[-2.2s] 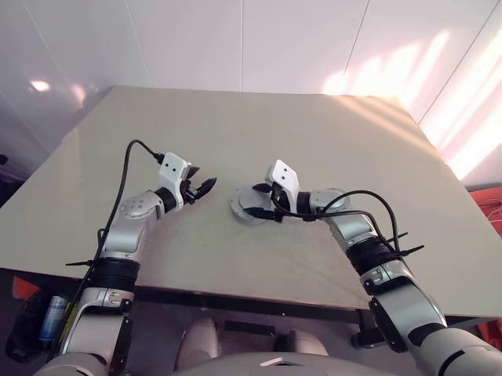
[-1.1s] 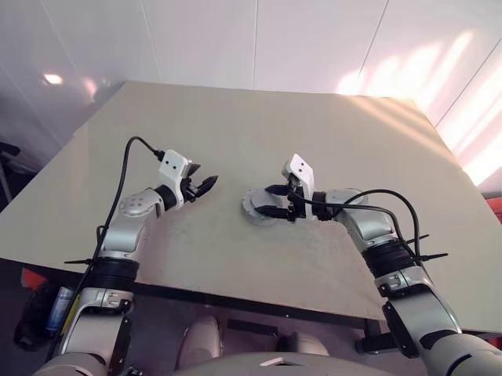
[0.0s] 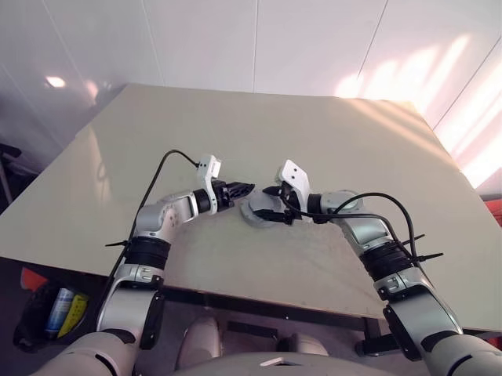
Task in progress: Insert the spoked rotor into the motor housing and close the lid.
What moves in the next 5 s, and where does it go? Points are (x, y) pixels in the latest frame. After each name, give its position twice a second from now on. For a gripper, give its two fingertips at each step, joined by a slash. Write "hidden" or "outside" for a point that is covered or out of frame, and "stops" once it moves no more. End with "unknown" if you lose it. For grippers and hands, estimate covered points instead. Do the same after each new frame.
gray round motor housing: (261, 210) (261, 211) (262, 213) (261, 213) (259, 214) (256, 214) (253, 211) (251, 208) (254, 201) (258, 175) (250, 159)
gray round lid: (261, 206) (261, 207) (262, 209) (261, 209) (259, 210) (256, 210) (253, 206) (251, 204) (254, 198) (258, 171) (249, 154)
left gripper: (255, 185)/(242, 186) (260, 202)/(247, 204) (263, 207)/(250, 210) (262, 205)/(249, 210) (260, 202)/(249, 209) (258, 200)/(247, 208) (253, 195)/(243, 204) (248, 192)/(239, 201) (242, 190)/(233, 199) (227, 181)/(218, 191) (212, 158)/(208, 172)
right gripper: (253, 212)/(262, 190) (253, 213)/(262, 190) (254, 215)/(263, 193) (264, 211)/(275, 200) (276, 206)/(289, 208) (284, 202)/(297, 215) (259, 198)/(273, 216) (246, 196)/(259, 215) (253, 191)/(263, 206) (260, 161)/(268, 179) (254, 144)/(261, 164)

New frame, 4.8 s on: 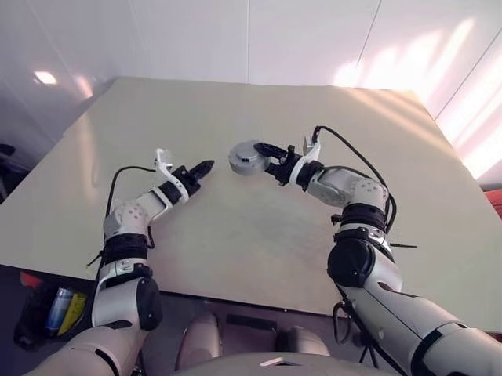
gray round motor housing: (249, 160) (251, 157) (243, 154) (242, 158) (241, 161) (226, 163) (191, 166) (156, 169) (133, 182) (108, 190) (80, 204)
gray round lid: (249, 155) (250, 152) (243, 150) (242, 153) (240, 157) (225, 159) (190, 163) (155, 166) (132, 179) (107, 187) (78, 201)
left gripper: (214, 161)/(207, 173) (209, 154)/(210, 172) (227, 146)/(231, 166) (232, 150)/(234, 168) (237, 154)/(237, 169) (226, 156)/(224, 170) (192, 158)/(192, 172) (157, 161)/(159, 174) (132, 171)/(136, 184) (104, 175)/(110, 190) (58, 196)/(72, 207)
right gripper: (253, 146)/(260, 165) (254, 143)/(262, 163) (247, 139)/(257, 161) (245, 143)/(256, 164) (243, 147)/(254, 167) (246, 147)/(257, 167) (256, 145)/(266, 165) (266, 144)/(275, 163) (268, 147)/(278, 165) (268, 149)/(279, 167) (268, 151)/(279, 169)

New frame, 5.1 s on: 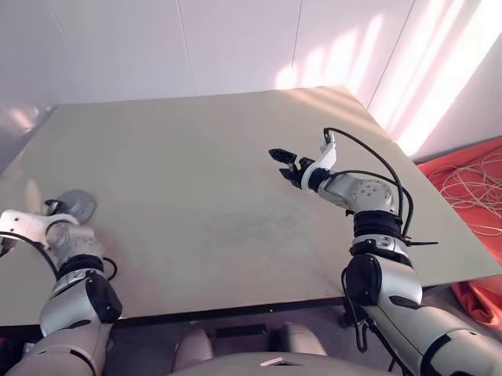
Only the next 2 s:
gray round motor housing: (74, 208) (95, 193) (114, 182) (107, 186) (107, 186)
gray round lid: (72, 204) (93, 190) (113, 179) (105, 183) (106, 183)
left gripper: (46, 202)/(62, 211) (38, 208)/(53, 220) (156, 136)/(155, 143) (252, 177)/(234, 162) (260, 197)/(242, 179)
right gripper: (268, 151)/(278, 169) (264, 147)/(275, 164) (280, 138)/(291, 139) (297, 170)/(315, 155) (304, 193)/(318, 174)

